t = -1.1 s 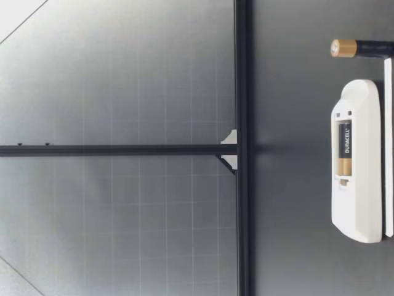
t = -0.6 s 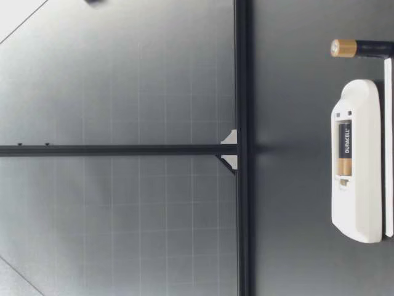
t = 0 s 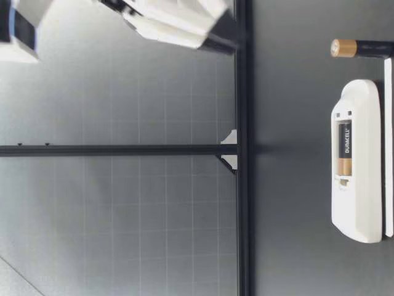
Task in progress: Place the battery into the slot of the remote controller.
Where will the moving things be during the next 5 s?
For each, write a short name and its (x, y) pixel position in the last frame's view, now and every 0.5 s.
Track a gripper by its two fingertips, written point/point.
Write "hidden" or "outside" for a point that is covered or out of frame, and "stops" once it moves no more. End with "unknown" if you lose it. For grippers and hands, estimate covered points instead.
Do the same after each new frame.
black and copper battery: (364, 49) (364, 49) (364, 49) (345, 60) (326, 72) (288, 100) (276, 118) (313, 129) (329, 129) (342, 143) (345, 142)
robot's left gripper: outside outside outside outside outside (173, 284)/(173, 284) (273, 236)/(273, 236) (312, 217)/(312, 217) (334, 218)/(334, 218) stops
robot's right gripper: (228, 45)/(217, 55) (301, 51)/(275, 63) (339, 51)/(308, 63) (342, 57)/(318, 65) (334, 57)/(321, 62) (261, 102)/(254, 103) (264, 108)/(257, 109) (297, 122)/(288, 121) (314, 123)/(304, 123) (330, 129)/(319, 128) (319, 140)/(296, 136)

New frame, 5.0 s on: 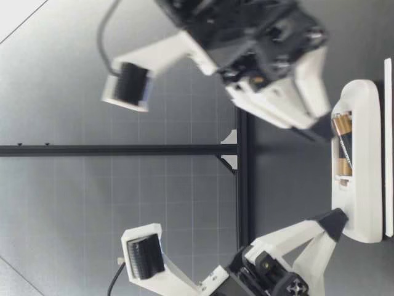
black and copper battery: (345, 142) (345, 142) (345, 142) (347, 144) (351, 148) (352, 148) stops
robot's left gripper: (335, 219)/(335, 219) (336, 221)/(336, 221) (337, 221)/(337, 221) (338, 220)/(338, 220) (338, 221)/(338, 221) (317, 193)/(317, 193) (334, 141)/(334, 141) (330, 141)/(330, 141) (203, 164)/(203, 164) (164, 192)/(164, 192) (170, 195)/(170, 195)
robot's right gripper: (319, 140)/(296, 136) (246, 104)/(264, 88) (295, 104)/(297, 102) (311, 116)/(312, 114) (327, 124)/(328, 121) (295, 108)/(296, 106) (256, 73)/(257, 71) (244, 78)/(244, 76) (158, 94)/(158, 94) (152, 100)/(152, 100) (167, 101)/(167, 101)

